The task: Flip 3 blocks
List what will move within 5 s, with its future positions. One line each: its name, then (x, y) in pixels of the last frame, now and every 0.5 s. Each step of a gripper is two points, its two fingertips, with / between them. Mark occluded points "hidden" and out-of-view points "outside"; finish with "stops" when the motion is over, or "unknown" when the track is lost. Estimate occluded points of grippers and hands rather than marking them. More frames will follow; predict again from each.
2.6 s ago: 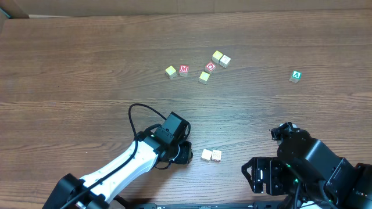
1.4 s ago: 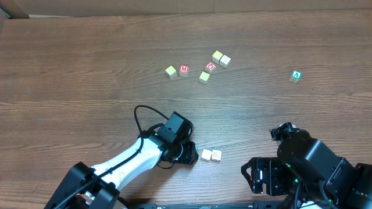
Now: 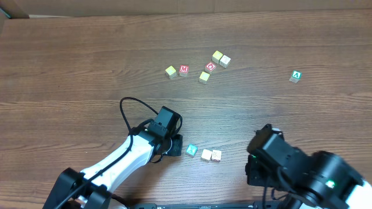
robot's left gripper: (175, 146)/(175, 146) (182, 144)/(183, 144) (192, 148)/(192, 148) (185, 155)/(185, 155) (192, 165)/(193, 165) (195, 164)/(195, 164) (196, 163)/(196, 163) (196, 163)/(196, 163) (197, 162)/(197, 162) (184, 167)/(185, 167) (175, 167)/(175, 167)
robot's right gripper: (247, 169)/(254, 169) (244, 173)/(250, 174) (243, 174)/(250, 174) (242, 175)/(249, 175) (242, 175)/(249, 176) (242, 176)/(248, 176) (241, 176)/(248, 177) (241, 176)/(248, 177) (241, 176)/(248, 177) (237, 173)/(245, 173) (233, 164)/(234, 164)

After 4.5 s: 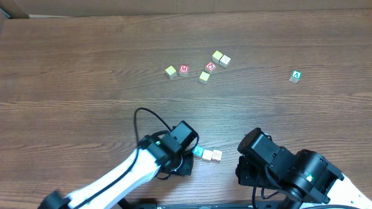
robot's left gripper: (184, 167)/(185, 167) (175, 167)/(175, 167) (175, 166)/(175, 166) (175, 166)/(175, 166) (175, 166)/(175, 166) (175, 166)/(175, 166) (175, 166)/(175, 166) (175, 166)/(175, 166) (175, 166)/(175, 166) (175, 163)/(179, 164) (176, 143)/(176, 143)
robot's right gripper: (237, 173)/(245, 173) (233, 164)/(234, 164) (218, 142)/(218, 142) (224, 137)/(224, 137) (221, 141)/(221, 141) (220, 145)/(220, 145) (219, 147)/(219, 147) (219, 149)/(219, 149) (218, 149)/(218, 149) (236, 140)/(236, 140) (241, 150)/(241, 150)

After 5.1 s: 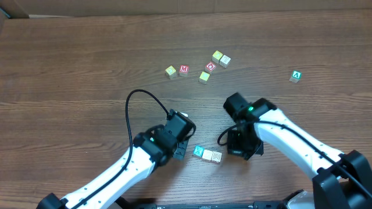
robot's left gripper: (175, 140)/(175, 140) (180, 140)/(180, 140) (182, 148)/(182, 148) (184, 148)/(184, 148) (185, 148)/(185, 148) (186, 151)/(186, 151) (188, 151)/(189, 151) (187, 151)/(187, 151) (187, 153)/(187, 153) stops
robot's right gripper: (239, 155)/(239, 155) (230, 164)/(230, 164) (226, 166)/(226, 166) (224, 164)/(224, 164) (221, 155)/(221, 155) (221, 156)/(221, 156) (222, 158)/(222, 158) (222, 158)/(222, 158) (221, 158)/(221, 158) (218, 162)/(218, 162) (218, 162)/(218, 162)

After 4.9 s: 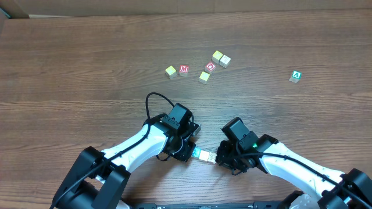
pale wooden block: (204, 156) (202, 156) (201, 157) (199, 158) (198, 159) (198, 159) stops
wooden block with picture: (213, 158) (210, 160) (208, 162) (206, 164) (205, 165) (204, 165) (203, 165) stops
robot's left gripper: (188, 155)/(188, 155) (187, 155)/(187, 155) (185, 152)/(185, 152) (184, 151)/(184, 151) (185, 150)/(185, 150) (185, 148)/(185, 148) (185, 144)/(185, 144) (185, 144)/(185, 144) (188, 144)/(189, 144) stops
robot's right gripper: (218, 161)/(218, 161) (216, 164)/(216, 164) (212, 170)/(212, 170) (210, 171)/(210, 171) (209, 174)/(209, 174) (208, 174)/(208, 174) (207, 175)/(207, 175) (205, 174)/(205, 174) (205, 174)/(205, 174) (203, 176)/(203, 176) (203, 177)/(203, 177)

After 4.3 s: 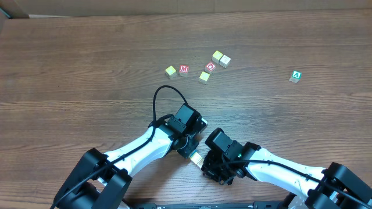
robot's left gripper: (188, 144)/(189, 144) (189, 143)/(189, 143) (189, 142)/(189, 142) (191, 141)/(191, 141) (192, 141)/(192, 141) (193, 141)/(193, 141) stops
robot's right gripper: (205, 174)/(205, 174) (203, 177)/(203, 177) (202, 176)/(202, 176) (200, 178)/(200, 178) (200, 178)/(200, 178) (200, 179)/(200, 179) (200, 179)/(200, 179) (199, 179)/(199, 179) (196, 181)/(196, 181) stops

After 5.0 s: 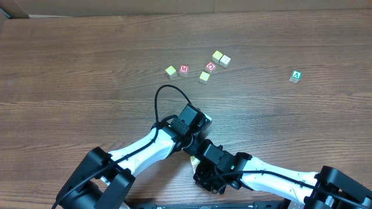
robot's left gripper: (195, 141)/(195, 141) (195, 140)/(195, 140) (193, 136)/(194, 136) (179, 129)/(179, 129) (155, 131)/(155, 131) (141, 114)/(141, 114) (109, 139)/(117, 139) (94, 167)/(123, 168) (85, 167)/(124, 167) stops
robot's right gripper: (197, 183)/(197, 183) (197, 183)/(197, 183) (197, 183)/(197, 183) (205, 189)/(205, 189) (223, 171)/(223, 171) (255, 136)/(255, 136) (281, 82)/(284, 84) (307, 90)/(316, 92) (295, 107)/(334, 114) stops

